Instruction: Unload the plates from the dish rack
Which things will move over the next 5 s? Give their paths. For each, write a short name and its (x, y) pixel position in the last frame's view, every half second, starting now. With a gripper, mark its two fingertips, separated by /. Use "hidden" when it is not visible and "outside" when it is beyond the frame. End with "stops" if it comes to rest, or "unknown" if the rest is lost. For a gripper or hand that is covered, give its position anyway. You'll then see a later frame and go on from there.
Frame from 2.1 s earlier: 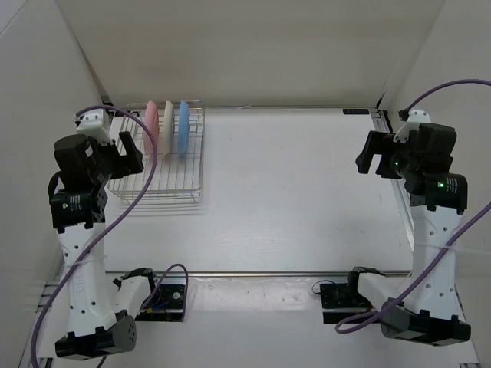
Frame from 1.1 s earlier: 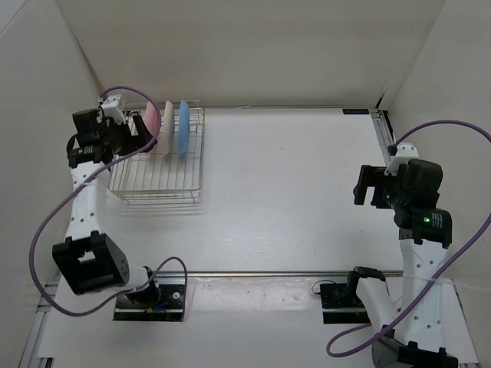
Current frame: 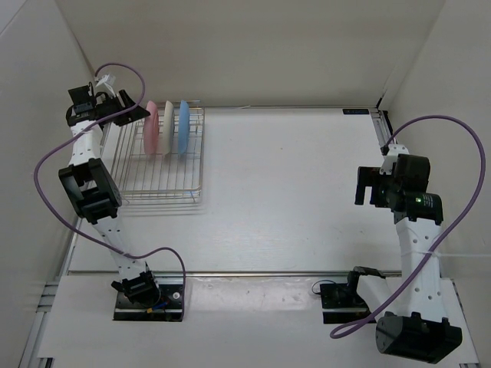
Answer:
pink plate: (151, 127) (151, 127) (151, 127) (145, 117) (161, 126) (220, 164) (266, 169) (286, 164) (287, 162) (289, 159) (287, 150)
robot's left gripper: (142, 116)/(150, 113) (147, 119)/(151, 117) (150, 117)/(151, 117) (146, 107)/(146, 107) (156, 105)/(157, 106) (219, 203)/(219, 204) (271, 205)/(270, 206) (287, 202)/(287, 203) (284, 192)/(284, 194) (281, 177)/(281, 188) (260, 148)/(265, 179)
robot's right gripper: (358, 195)/(390, 196) (359, 195)/(390, 197) (359, 196)/(390, 198) (359, 195)/(390, 197) (354, 179)/(384, 179) (315, 142)/(338, 130) (288, 155)/(306, 141) (303, 147)/(304, 146) (310, 140)/(310, 140) (313, 140)/(313, 140) (312, 135)/(312, 135)

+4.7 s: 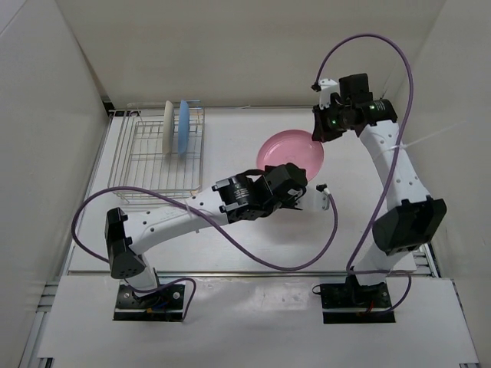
pink plate: (290, 157) (285, 146) (288, 151) (290, 155) stops
cream plate: (168, 127) (168, 127) (168, 127) (168, 127) (168, 127) (168, 127) (168, 127) (167, 127) (166, 122) (207, 137) (242, 179)
robot's left gripper: (280, 170)/(279, 188) (219, 118)/(235, 145) (159, 135)/(184, 145) (148, 133)/(174, 137) (138, 122)/(157, 123) (152, 118)/(164, 118) (166, 123)/(173, 123) (170, 122)/(170, 122) (168, 118)/(168, 118) (162, 90)/(163, 90) (236, 210)/(236, 211)
robot's right gripper: (314, 138)/(314, 138) (309, 133)/(309, 133) (312, 146)/(312, 146) (306, 151)/(323, 148) (323, 131)/(347, 127) (337, 171)/(364, 163) (341, 171)/(368, 164) (340, 173)/(368, 166) (340, 175)/(367, 168) (341, 166)/(368, 159) (331, 146)/(356, 137)

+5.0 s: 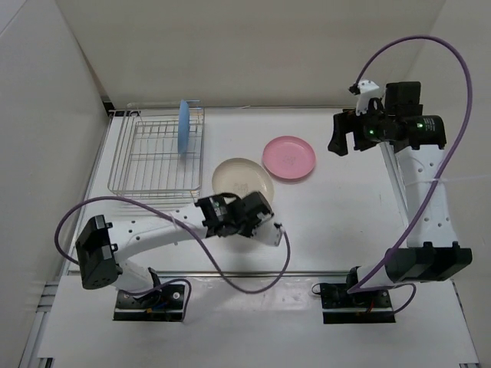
cream plate: (242, 184) (276, 178) (297, 172) (298, 163) (298, 154) (292, 149) (288, 146) (288, 149) (287, 154) stops
robot's left gripper: (237, 213)/(237, 214) (283, 203)/(283, 204) (286, 204)/(285, 205) (285, 166)/(277, 192) (156, 84)/(180, 106) (126, 126)/(154, 135) (130, 128)/(158, 136) (133, 129)/(161, 138) (136, 130)/(164, 139) (149, 139)/(168, 141) (168, 118)/(179, 120)
robot's right gripper: (329, 147)/(354, 138) (310, 161)/(330, 149) (321, 154)/(321, 154) (324, 146)/(324, 146) (323, 144)/(323, 144) (319, 131)/(319, 131) (311, 137)/(311, 137) (312, 139)/(312, 139) (303, 143)/(321, 140) (325, 136)/(348, 132) (327, 168)/(349, 162)

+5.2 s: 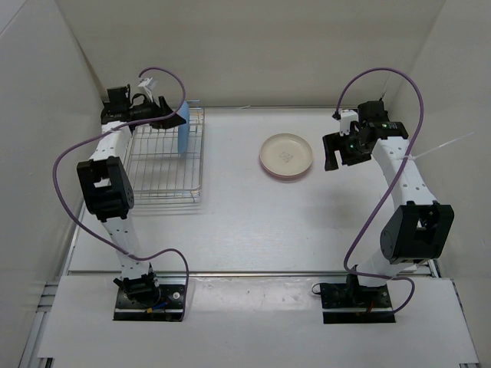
blue plate: (183, 127) (183, 127) (181, 119) (180, 102) (236, 152) (271, 168) (282, 171) (287, 176) (292, 172) (294, 170) (289, 159)
robot's left gripper: (178, 120)/(186, 121) (184, 122)/(185, 122) (183, 121)/(183, 121) (171, 94)/(172, 94) (227, 201)/(227, 202) (262, 200)/(262, 200) (271, 204)/(271, 204) (275, 209)/(275, 209) (282, 204)/(281, 205) (283, 192)/(279, 201) (262, 131)/(269, 162)
robot's right gripper: (327, 168)/(348, 163) (326, 170)/(348, 164) (325, 171)/(347, 166) (325, 168)/(346, 162) (320, 143)/(341, 134) (304, 155)/(323, 142) (311, 145)/(334, 132) (307, 143)/(329, 130) (308, 157)/(324, 147) (316, 147)/(316, 147) (315, 139)/(315, 139)

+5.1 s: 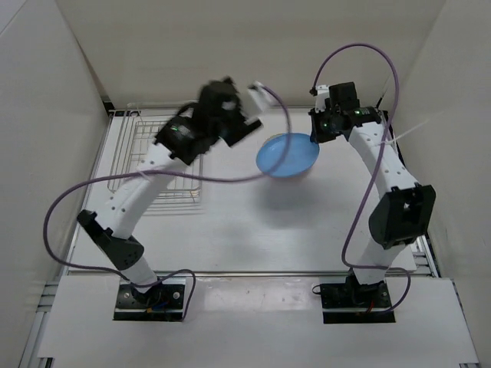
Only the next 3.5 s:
blue plate: (288, 155) (287, 145) (286, 139) (285, 143) (285, 146) (286, 153) stops
robot's left gripper: (220, 101)/(238, 127) (140, 127)/(168, 139) (144, 133)/(171, 143) (149, 135)/(174, 146) (152, 138)/(176, 149) (152, 140)/(177, 151) (116, 142)/(145, 141) (107, 152)/(132, 146)
robot's right gripper: (312, 139)/(312, 139) (311, 129)/(311, 129) (312, 134)/(312, 134) (311, 136)/(311, 136) (308, 135)/(311, 135) (303, 137)/(314, 137) (346, 114)/(374, 116) (385, 168)/(420, 173)

